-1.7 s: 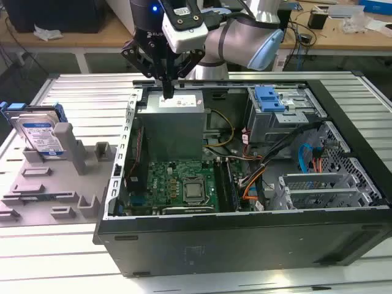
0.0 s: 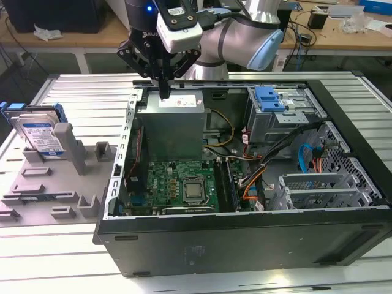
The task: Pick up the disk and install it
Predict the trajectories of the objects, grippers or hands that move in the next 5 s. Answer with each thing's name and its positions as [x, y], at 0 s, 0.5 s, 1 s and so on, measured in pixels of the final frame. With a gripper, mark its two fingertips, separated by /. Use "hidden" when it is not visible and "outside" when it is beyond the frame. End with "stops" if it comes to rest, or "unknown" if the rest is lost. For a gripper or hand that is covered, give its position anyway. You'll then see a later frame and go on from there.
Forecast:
gripper: [165, 96]/[165, 96] [155, 94]/[154, 94] [146, 92]/[146, 92] [135, 90]/[134, 90] [120, 88]/[120, 88] [110, 87]/[110, 87] [101, 86]/[101, 86] [88, 86]/[88, 86] [70, 86]/[70, 86] [56, 87]/[56, 87] [44, 87]/[44, 87]

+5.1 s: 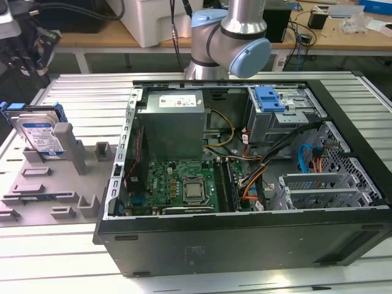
gripper: [41, 87]/[41, 87] [30, 86]/[30, 86] [21, 84]/[21, 84] [14, 83]/[14, 83] stops

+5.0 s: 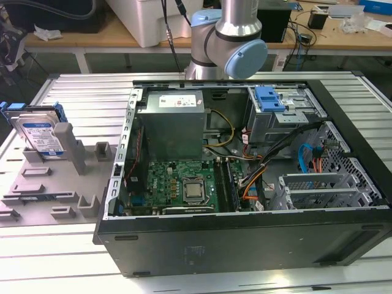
gripper: [13, 82]/[13, 82] [13, 82]/[13, 82] [18, 82]/[7, 82] [23, 81]/[1, 82] [23, 81]/[1, 82] [21, 81]/outside [18, 80]/outside [17, 80]/outside [16, 80]/outside stops

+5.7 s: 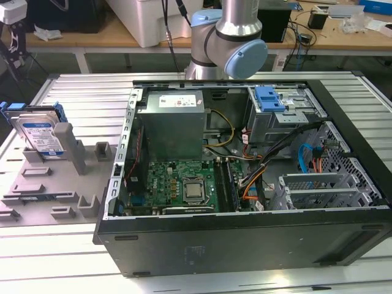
gripper: [14, 80]/outside [13, 80]/outside [12, 80]/outside [11, 80]/outside [10, 81]/outside [10, 81]/outside [13, 81]/outside stops

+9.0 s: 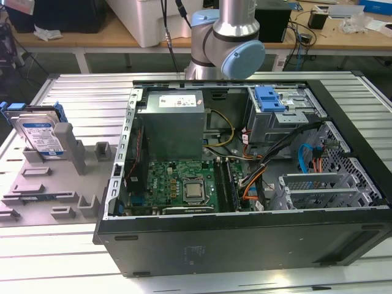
gripper: [12, 84]/[2, 95] [11, 86]/[1, 97] [12, 88]/[2, 99] [13, 90]/[3, 101] [14, 92]/[4, 103] [15, 95]/[5, 106] [16, 97]/[6, 108] [17, 100]/[8, 112] [18, 102]/[9, 114] [19, 104]/[10, 116] [20, 106]/[12, 118]

